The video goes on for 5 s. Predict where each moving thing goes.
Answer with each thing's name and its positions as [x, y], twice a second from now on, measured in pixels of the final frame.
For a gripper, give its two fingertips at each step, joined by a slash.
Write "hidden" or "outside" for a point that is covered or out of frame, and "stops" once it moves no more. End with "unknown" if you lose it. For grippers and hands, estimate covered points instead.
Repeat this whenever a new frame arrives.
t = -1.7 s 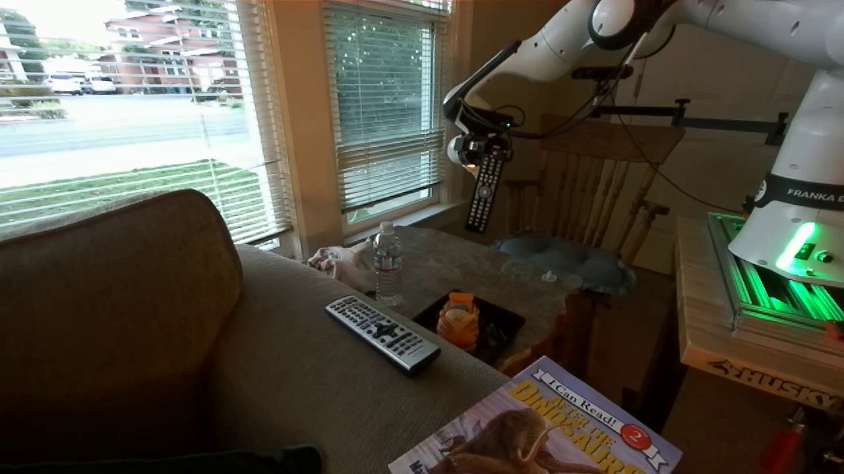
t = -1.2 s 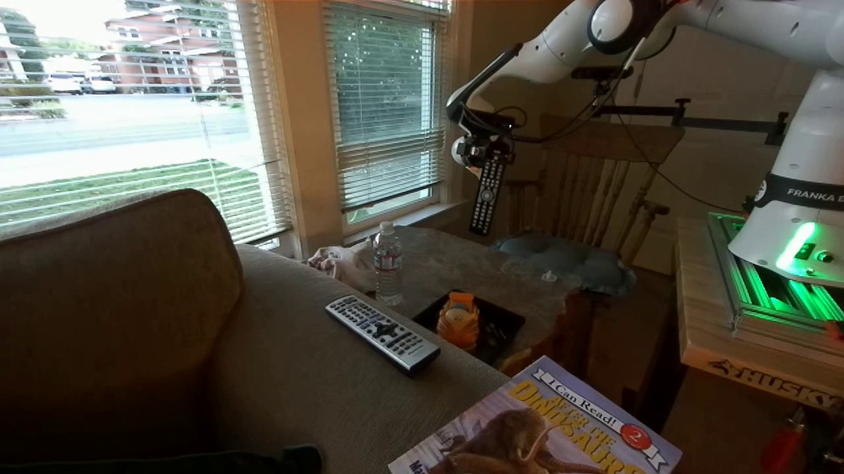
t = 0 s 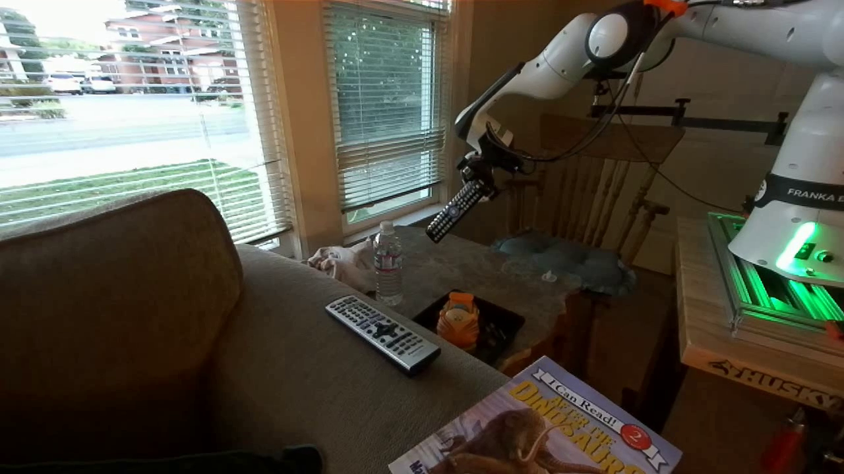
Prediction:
black remote control: [455, 211] [445, 202] [445, 202] [448, 204] [451, 207] [457, 215] [463, 223] [469, 227] [475, 230] [479, 234] [483, 237]
gripper: [490, 194]/[474, 181] [479, 192]/[466, 175] [475, 186]/[463, 169] [479, 190]/[466, 174] [482, 192]/[469, 177] [486, 198]/[470, 185] [490, 202]/[473, 190] [494, 203]/[476, 194] [497, 205]/[479, 197] [501, 208]/[482, 201] [503, 211]/[485, 204]

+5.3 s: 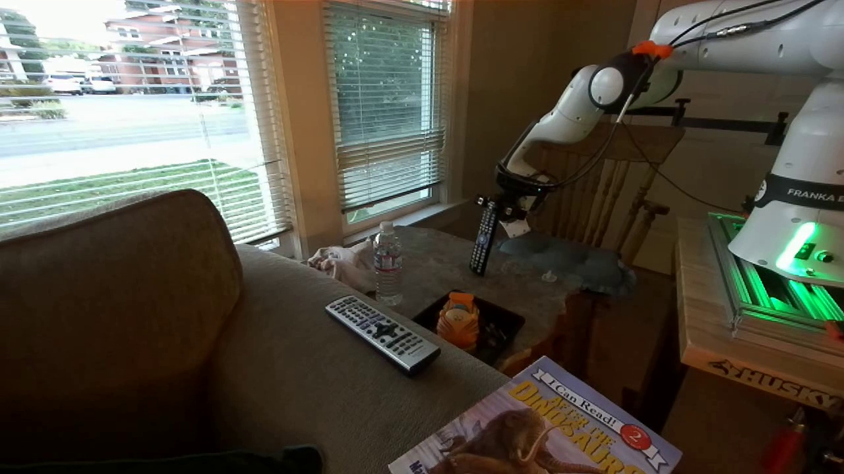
black remote control: [485, 238] [485, 238] [485, 238] [484, 246] [478, 282] [474, 283] stops
gripper: [504, 211]/[485, 205] [504, 211]/[486, 206] [504, 211]/[486, 206] [512, 213]/[481, 205] [513, 213]/[480, 205] [510, 212]/[478, 203] [510, 211]/[477, 202] [502, 198]/[466, 190] [509, 184]/[473, 181] [514, 187]/[486, 191] [505, 196]/[486, 205]

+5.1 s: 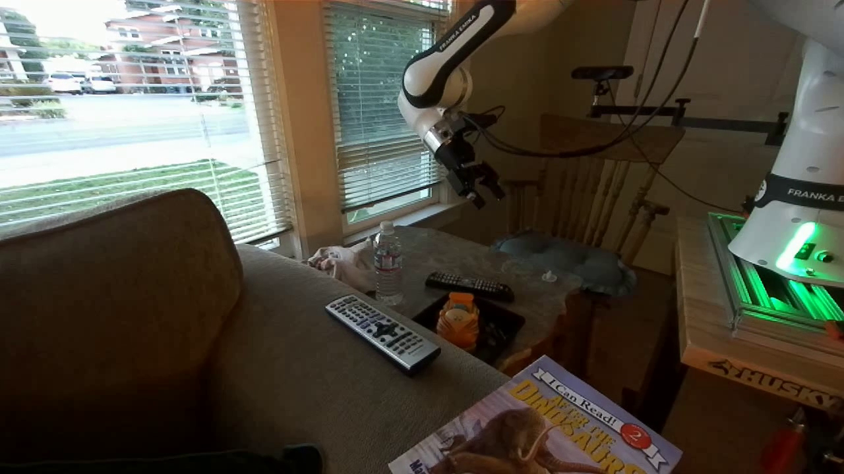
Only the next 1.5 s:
gripper: [503, 197]/[484, 206] [495, 197]/[478, 206] [483, 198]/[471, 216] [453, 200]/[439, 218]

